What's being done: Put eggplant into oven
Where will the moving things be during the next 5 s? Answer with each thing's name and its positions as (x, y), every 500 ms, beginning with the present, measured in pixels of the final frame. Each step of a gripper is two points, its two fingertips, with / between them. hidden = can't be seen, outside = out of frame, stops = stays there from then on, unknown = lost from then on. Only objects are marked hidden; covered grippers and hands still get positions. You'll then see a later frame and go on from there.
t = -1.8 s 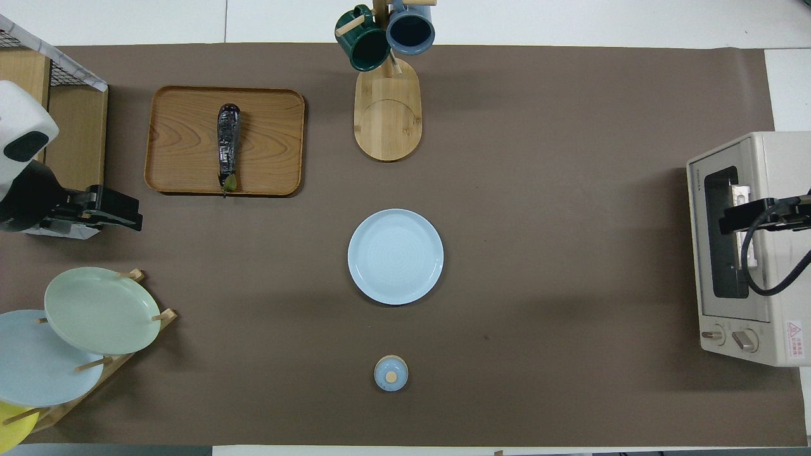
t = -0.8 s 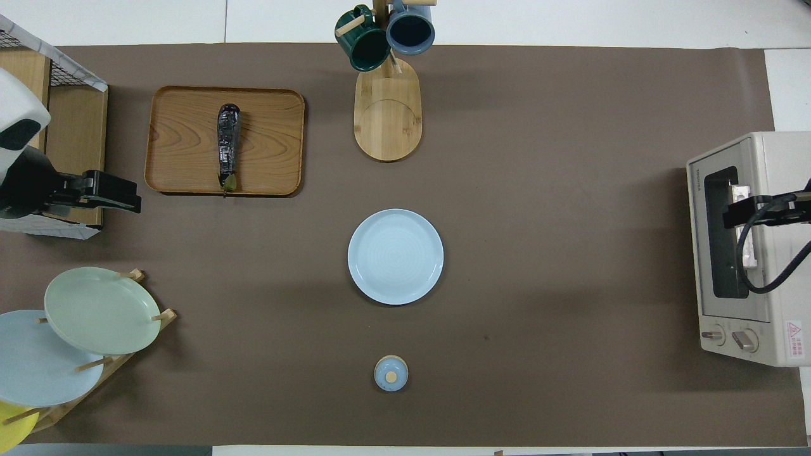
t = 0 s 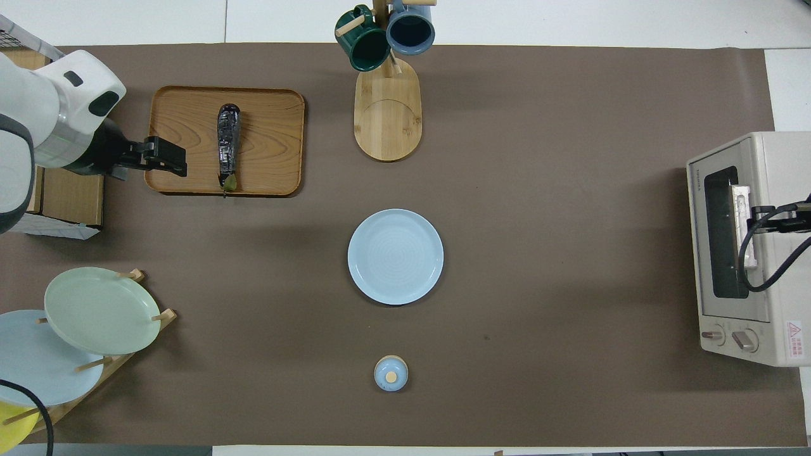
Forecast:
dark purple eggplant: (228, 148) (228, 148) (228, 148) (228, 148) (231, 147) (229, 142) (260, 168) (338, 222) (373, 250) (384, 257) (384, 257)
oven door with glass window: (727, 232) (727, 232) (727, 232) (727, 232) (720, 232) (708, 232) (687, 234) (672, 235) (663, 237) stops
robot's left gripper: (177, 168)/(121, 172) (212, 165)/(165, 164) (232, 167)/(189, 165) (247, 166)/(206, 163) (241, 167)/(213, 164) (231, 163)/(219, 162) (256, 185)/(241, 185) (341, 237)/(326, 237) (384, 275)/(370, 275) (395, 268)/(350, 269) (322, 217)/(275, 218)
robot's right gripper: (753, 225)/(753, 225) (753, 225)/(753, 225) (755, 230)/(755, 230) (753, 230)/(752, 230) (737, 231)/(737, 231) (714, 230)/(714, 231) (659, 230)/(659, 230) (630, 232)/(630, 232) (616, 233)/(616, 234) (606, 235)/(606, 235) (561, 232)/(561, 232)

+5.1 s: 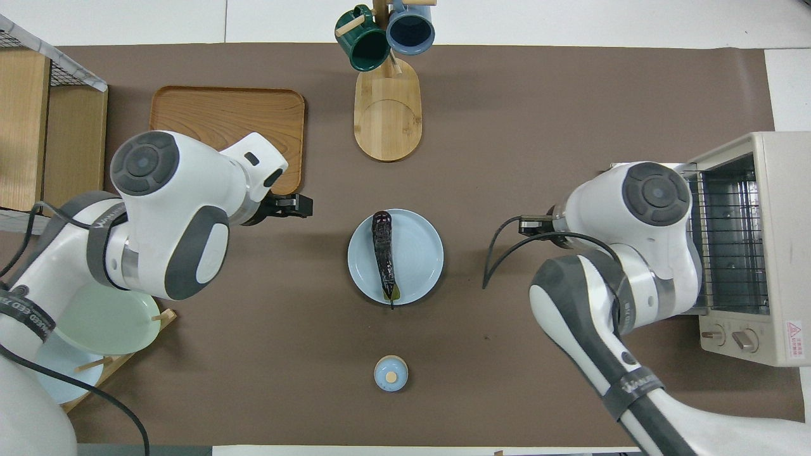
dark purple eggplant: (384, 257) (384, 257) (384, 257) (384, 257) (389, 258) (434, 264) (520, 251) (607, 248) hidden hidden hidden
light blue plate: (395, 256) (395, 256) (395, 256) (395, 256) (399, 257) (425, 263) (514, 250) (607, 249) (658, 236) hidden (721, 233)
robot's left gripper: (299, 208)/(252, 209) (214, 187)/(165, 188) (169, 192)/(113, 194) (140, 216)/(77, 220) (144, 221)/(80, 224) (143, 223)/(78, 225) (114, 223)/(45, 225) (118, 222)/(50, 224) stops
robot's right gripper: (538, 235)/(535, 234) (403, 258)/(388, 258) (358, 273)/(339, 274) (363, 269)/(344, 271) (360, 273)/(352, 274) (374, 268)/(373, 269) (458, 245)/(457, 245) (550, 244)/(549, 244) (609, 222)/(608, 223) (657, 220)/(655, 220) (675, 234)/(673, 234)

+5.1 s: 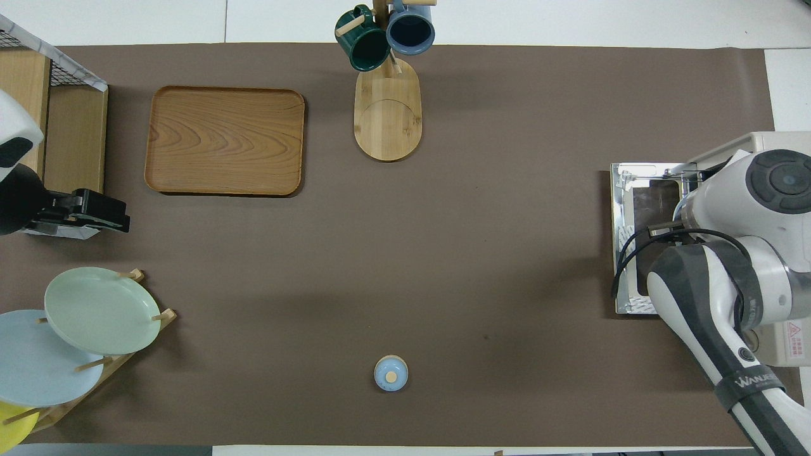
light blue plate: (721, 233) (716, 232) (710, 232) hidden (720, 237) (720, 237) (720, 237) hidden hidden hidden (760, 234)
oven door with glass window: (658, 238) (658, 238) (658, 238) (658, 238) (658, 238) (658, 238) (659, 238) (668, 235) (689, 233) (715, 232) (727, 232)
robot's right gripper: (675, 235)/(674, 235) (672, 238)/(669, 239) (674, 242)/(668, 243) (636, 223)/(636, 223) (605, 222)/(605, 222) (605, 224)/(604, 224) (607, 224)/(607, 224) (626, 220)/(626, 220) (673, 214)/(673, 214) (726, 216)/(726, 216) (753, 206)/(752, 206)

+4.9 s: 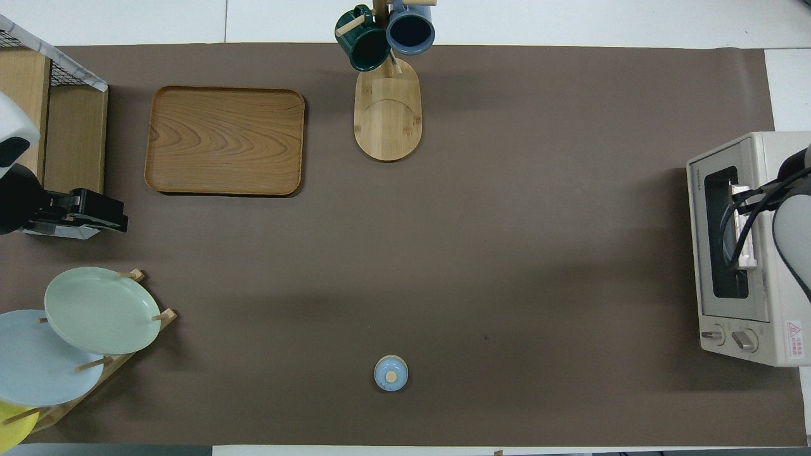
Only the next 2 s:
robot's right gripper: (748, 207)/(747, 207) (773, 207)/(743, 214) (810, 200)/(740, 213) (775, 199)/(705, 210) (791, 200)/(720, 210)

